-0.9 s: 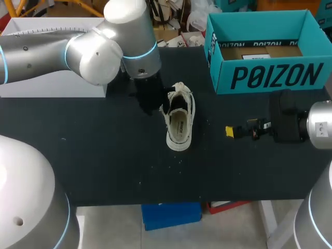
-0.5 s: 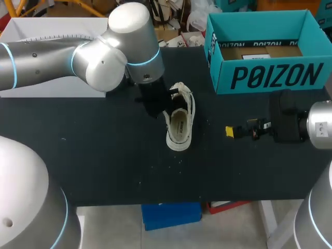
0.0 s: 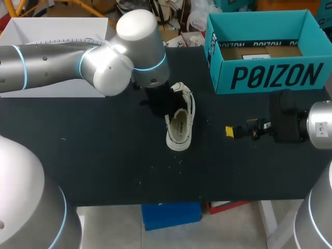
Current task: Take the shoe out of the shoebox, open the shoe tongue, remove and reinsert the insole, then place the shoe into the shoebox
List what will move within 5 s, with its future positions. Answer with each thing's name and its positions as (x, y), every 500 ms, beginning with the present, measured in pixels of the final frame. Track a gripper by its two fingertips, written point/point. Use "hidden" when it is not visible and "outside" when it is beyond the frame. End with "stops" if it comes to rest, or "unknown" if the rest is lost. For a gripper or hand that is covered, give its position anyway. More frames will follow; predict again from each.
white canvas sneaker: (179, 116) (180, 108) (163, 73) (149, 40) (103, 27) (66, 27) (59, 25) (43, 21) (40, 24) (48, 33) (54, 42)
robot's left gripper: (172, 116)/(165, 118) (173, 110)/(172, 110) (156, 75)/(155, 76) (139, 42)/(138, 43) (92, 32)/(91, 33) (62, 35)/(62, 35) (61, 36)/(61, 37) (37, 25)/(36, 26) (39, 30)/(38, 31) (48, 37)/(48, 38) (55, 44)/(55, 45)

